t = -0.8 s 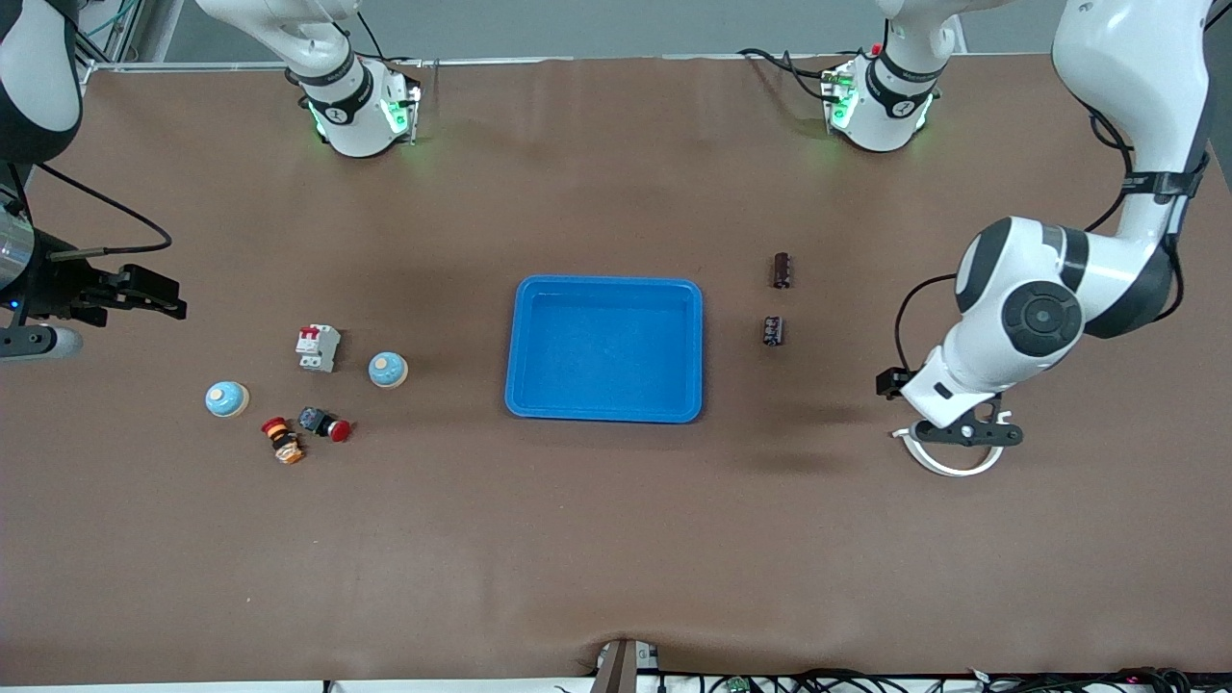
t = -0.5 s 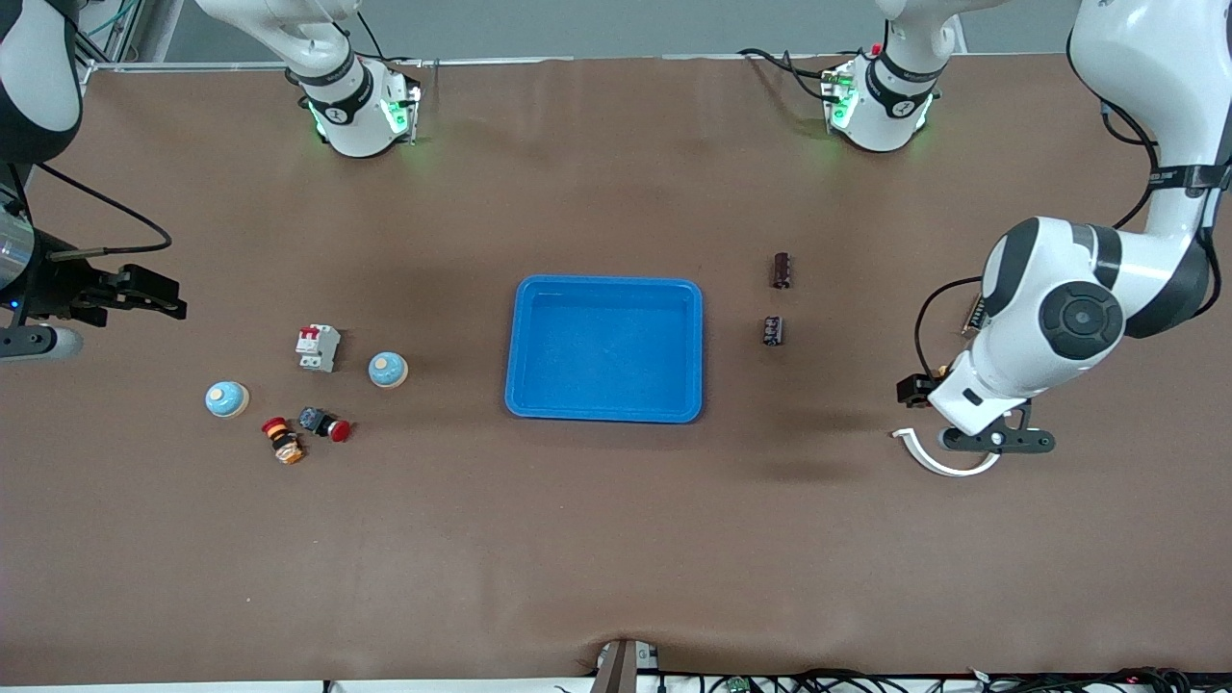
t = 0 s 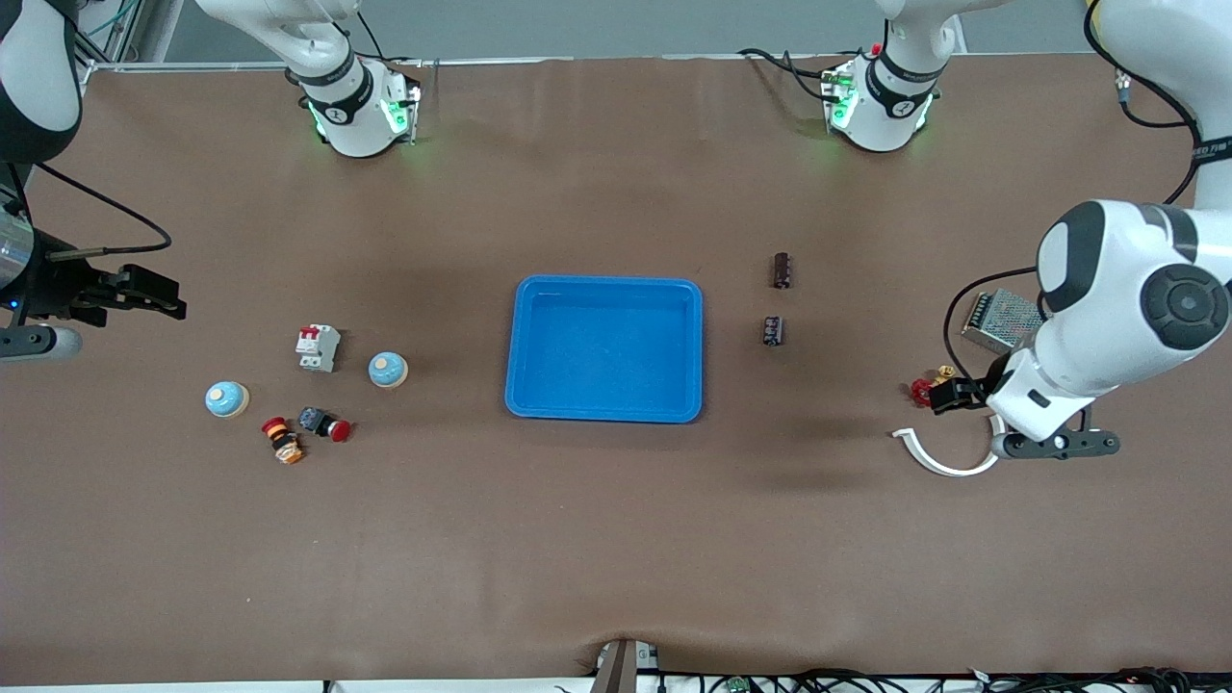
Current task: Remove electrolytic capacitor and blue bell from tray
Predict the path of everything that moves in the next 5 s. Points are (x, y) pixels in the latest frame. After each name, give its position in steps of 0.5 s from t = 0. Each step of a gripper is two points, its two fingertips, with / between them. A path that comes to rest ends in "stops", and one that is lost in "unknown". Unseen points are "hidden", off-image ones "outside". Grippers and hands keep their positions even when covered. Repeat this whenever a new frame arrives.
robot's left gripper: (941, 408)/(1004, 406) (993, 365)/(1063, 364) (1021, 300)/(1098, 299) (1052, 264)/(1134, 262) (1040, 234)/(1123, 237) (1032, 228)/(1115, 232) stops

